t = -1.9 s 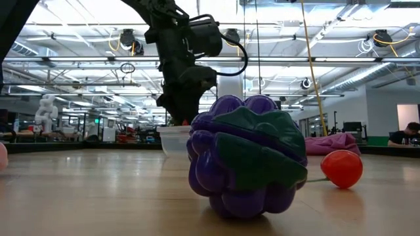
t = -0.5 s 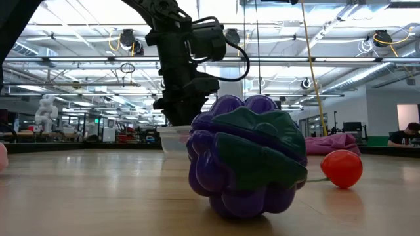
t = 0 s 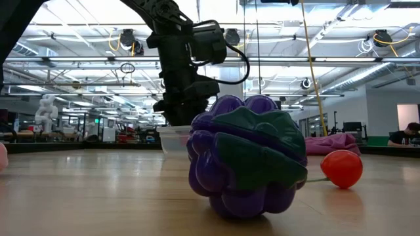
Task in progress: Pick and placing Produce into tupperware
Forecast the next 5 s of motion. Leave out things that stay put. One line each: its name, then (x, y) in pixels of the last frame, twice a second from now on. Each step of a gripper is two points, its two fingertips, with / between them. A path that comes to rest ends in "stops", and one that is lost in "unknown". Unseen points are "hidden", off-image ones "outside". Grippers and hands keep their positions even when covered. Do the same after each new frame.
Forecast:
small red toy fruit: (184, 140) (186, 148) stops
pink toy peach: (1, 157) (1, 157) (1, 157) (1, 157) (1, 157) (1, 157) (1, 157) (1, 157) (7, 158) (71, 136) (135, 115)
robot's left gripper: (188, 141)/(195, 141) (191, 141)/(200, 139) (180, 128)/(190, 125) (138, 97)/(144, 93) (41, 89)/(44, 81) outside outside outside outside (57, 115)/(60, 114) (142, 91)/(147, 90)

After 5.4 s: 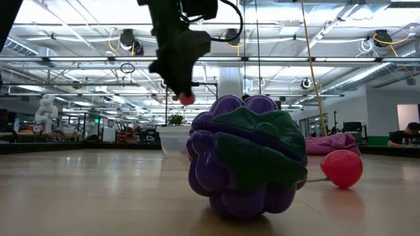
robot's left gripper: (184, 99)/(190, 96) (207, 118)/(213, 116) (208, 126)/(213, 124) (208, 126)/(214, 124) (209, 126)/(217, 123) (188, 103)/(195, 101) (187, 71)/(194, 61) (143, 67)/(146, 68) (112, 65)/(118, 64) (110, 73)/(116, 73) (114, 73)/(120, 72)
robot's right gripper: outside outside outside outside outside outside/(264, 0) outside/(266, 4) (285, 6)/(278, 30) (293, 77)/(288, 91) (300, 132)/(292, 135) (297, 137)/(290, 137)

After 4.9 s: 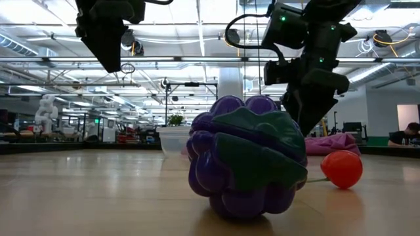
robot's right gripper: (297, 137)/(290, 137) (296, 135)/(290, 137) (292, 133)/(288, 136) (292, 133)/(289, 137) (298, 153)/(294, 154) (295, 159)/(292, 158) (289, 157)/(286, 157) (289, 157)/(287, 157) (293, 158)/(291, 158) (297, 157)/(295, 159) (300, 158)/(298, 160)

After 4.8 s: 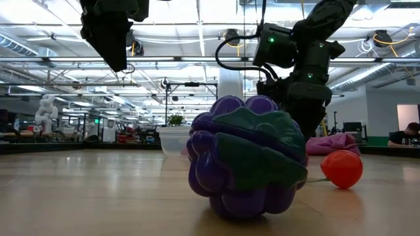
robot's left gripper: (119, 72)/(125, 70) (119, 72)/(125, 70) (119, 72)/(125, 70) (119, 72)/(125, 70) (112, 75)/(117, 77) (116, 79)/(121, 81) (117, 79)/(122, 81) (119, 79)/(124, 81) (119, 79)/(124, 81) (129, 76)/(134, 71) (202, 67)/(208, 47)
robot's right gripper: (299, 158)/(297, 160) (300, 159)/(299, 160) (300, 159)/(299, 160) (280, 133)/(279, 136) (229, 94)/(229, 98) (218, 112)/(220, 114) (219, 127)/(220, 128) (220, 128)/(221, 128) (214, 116)/(215, 117) (243, 55)/(241, 63) outside/(252, 5)

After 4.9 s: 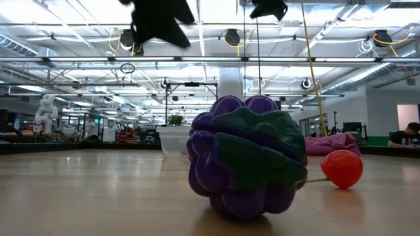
robot's left gripper: (192, 48)/(196, 27) (241, 105)/(249, 97) (237, 124)/(247, 122) (246, 144)/(256, 143) (248, 146)/(258, 147) (248, 151)/(258, 151) (247, 162)/(257, 164) (247, 162)/(257, 163) (251, 154)/(258, 154) (236, 112)/(241, 112) (207, 117)/(211, 119)
robot's right gripper: (253, 1)/(251, 14) outside outside outside outside outside outside outside outside outside outside

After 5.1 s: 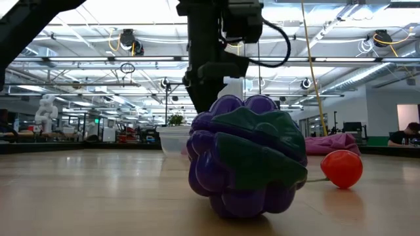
robot's left gripper: (205, 120)/(208, 122) (208, 133)/(212, 134) (212, 133)/(216, 134) (209, 124)/(215, 126) (199, 54)/(207, 44) (225, 42)/outside (217, 45)/outside (236, 47)/(202, 20) (241, 54)/(209, 36) (258, 52)/(247, 41) (251, 50)/(223, 34)

